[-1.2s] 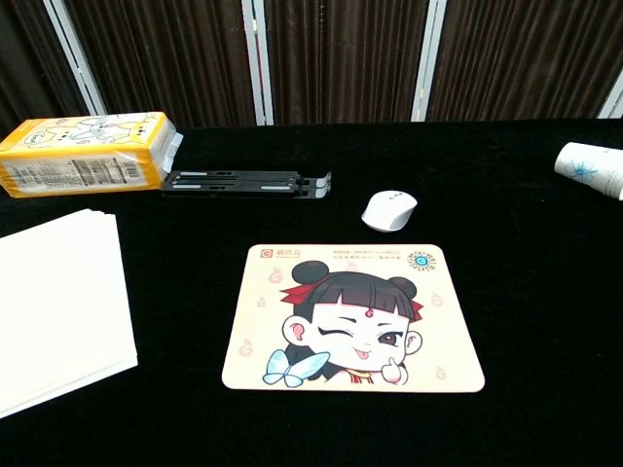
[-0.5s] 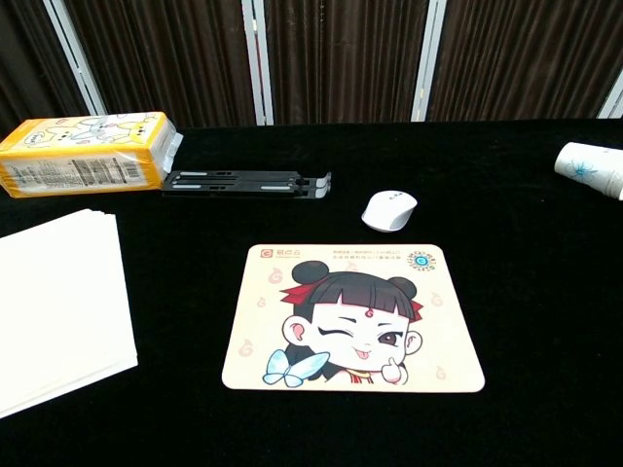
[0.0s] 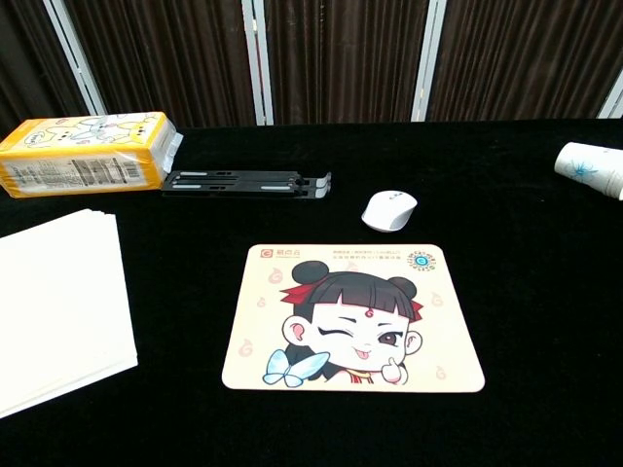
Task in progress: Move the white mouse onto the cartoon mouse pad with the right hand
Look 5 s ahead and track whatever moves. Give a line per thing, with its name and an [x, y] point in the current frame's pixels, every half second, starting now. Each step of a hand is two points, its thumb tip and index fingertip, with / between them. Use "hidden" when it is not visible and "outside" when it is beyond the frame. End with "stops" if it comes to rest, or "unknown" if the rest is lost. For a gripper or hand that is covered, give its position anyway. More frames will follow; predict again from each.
white computer mouse: [389, 211] [389, 211] [389, 211] [389, 211] [389, 211] [389, 211] [389, 211] [389, 211] [390, 212] [391, 216] [384, 223]
five-fingered robot hand: outside outside [554, 178]/[502, 110] [471, 193]/[428, 137] [441, 216]/[398, 165] [435, 231]/[390, 182] [428, 232]/[380, 182] [422, 232]/[373, 183] [409, 236]/[368, 200] [403, 240]/[367, 208] [395, 249]/[360, 215]

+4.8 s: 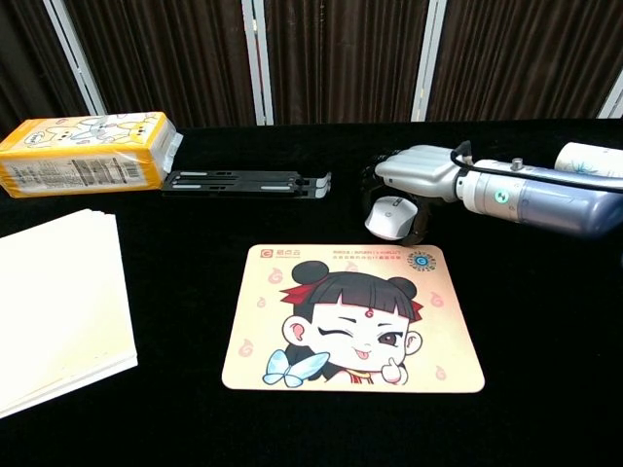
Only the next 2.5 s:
white computer mouse: [391, 218] [376, 229] [370, 267] [378, 315] [370, 352] [369, 354]
five-fingered robot hand: [401, 242]/[367, 211] [389, 256]/[352, 220] [387, 297]/[342, 253] [401, 350]/[348, 302] [404, 372]/[327, 297] [410, 363]/[331, 289]

